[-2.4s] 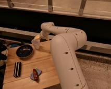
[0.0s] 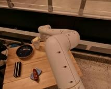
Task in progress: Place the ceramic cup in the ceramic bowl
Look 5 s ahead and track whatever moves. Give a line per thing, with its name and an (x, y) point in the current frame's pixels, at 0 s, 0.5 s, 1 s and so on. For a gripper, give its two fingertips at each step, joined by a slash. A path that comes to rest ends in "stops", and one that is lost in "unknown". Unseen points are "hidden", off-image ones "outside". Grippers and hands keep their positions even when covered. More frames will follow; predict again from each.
white cup: (36, 44) (36, 44) (36, 44) (37, 44) (37, 42) (36, 41) (34, 40) (32, 41) (29, 41) (27, 43) (26, 45)
robot's right gripper: (33, 43)/(45, 43) (34, 42)/(46, 42) (37, 43)/(42, 44) (40, 44)/(41, 44) (40, 41)/(40, 41) (38, 40)/(39, 40) (37, 40)/(38, 39) (34, 40)/(35, 40) (32, 41)/(33, 41) (30, 43)/(31, 42) (29, 43)/(30, 43)

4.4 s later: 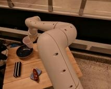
white cup: (28, 42) (26, 44) (26, 46) (25, 47) (25, 48) (25, 49) (25, 49) (25, 49) (25, 49) stops
robot's right gripper: (31, 42)/(32, 42) (29, 43)/(30, 43) (29, 45)/(29, 45) (28, 46)/(28, 46) (27, 47)/(28, 47) (28, 47)/(28, 47) (28, 48)/(29, 48) (27, 49)/(30, 48) (27, 49)/(30, 47) stops

